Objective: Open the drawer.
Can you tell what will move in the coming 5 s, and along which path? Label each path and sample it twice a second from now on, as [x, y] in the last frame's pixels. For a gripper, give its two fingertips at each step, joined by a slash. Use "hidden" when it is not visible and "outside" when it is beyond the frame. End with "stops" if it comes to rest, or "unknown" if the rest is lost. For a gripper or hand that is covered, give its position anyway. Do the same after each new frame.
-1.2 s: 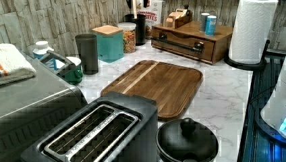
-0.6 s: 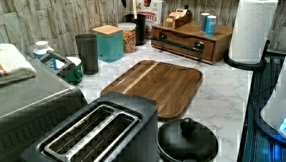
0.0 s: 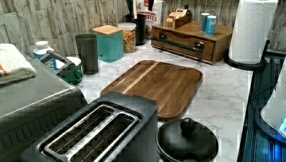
black robot gripper: [131, 13]/[150, 11] [143, 18]/[160, 14] [158, 26]/[173, 21] [165, 31]/[179, 26] [163, 33]/[177, 27] [163, 37]/[177, 30] [164, 41]/[177, 35] [164, 47]/[176, 40] [164, 53]/[176, 46] [163, 57]/[175, 50] [160, 56]/[172, 49]

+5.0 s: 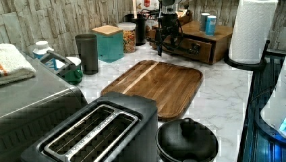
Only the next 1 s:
wooden drawer with black handle: [188, 43] [183, 44] [176, 48]
black robot gripper: [160, 56]/[172, 49] [152, 57]/[167, 50] [143, 60]/[159, 54]

